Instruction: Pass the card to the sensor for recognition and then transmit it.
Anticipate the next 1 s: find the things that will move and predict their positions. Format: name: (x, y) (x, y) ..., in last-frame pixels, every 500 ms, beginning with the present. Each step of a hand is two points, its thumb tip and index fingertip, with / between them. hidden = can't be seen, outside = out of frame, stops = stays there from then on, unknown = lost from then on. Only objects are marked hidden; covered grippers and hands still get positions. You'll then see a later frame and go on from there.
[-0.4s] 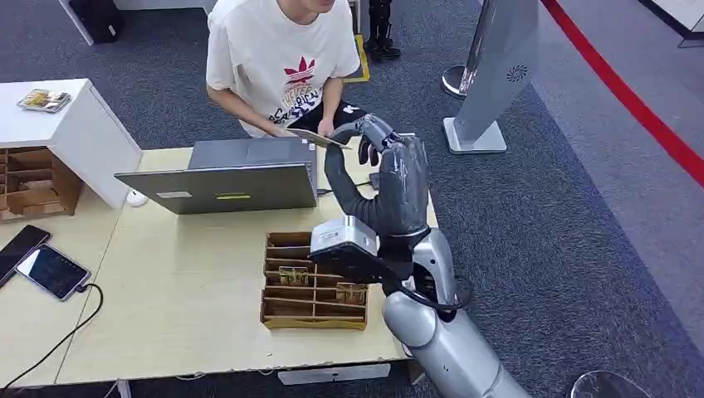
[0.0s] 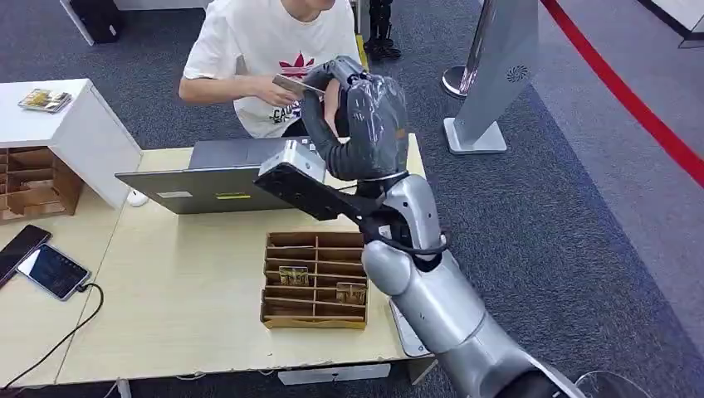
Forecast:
thin card: (299, 86) (297, 69) (285, 91)
right robot hand: (309, 93)/(308, 84) (306, 75)/(304, 65) (293, 97)/(292, 87)

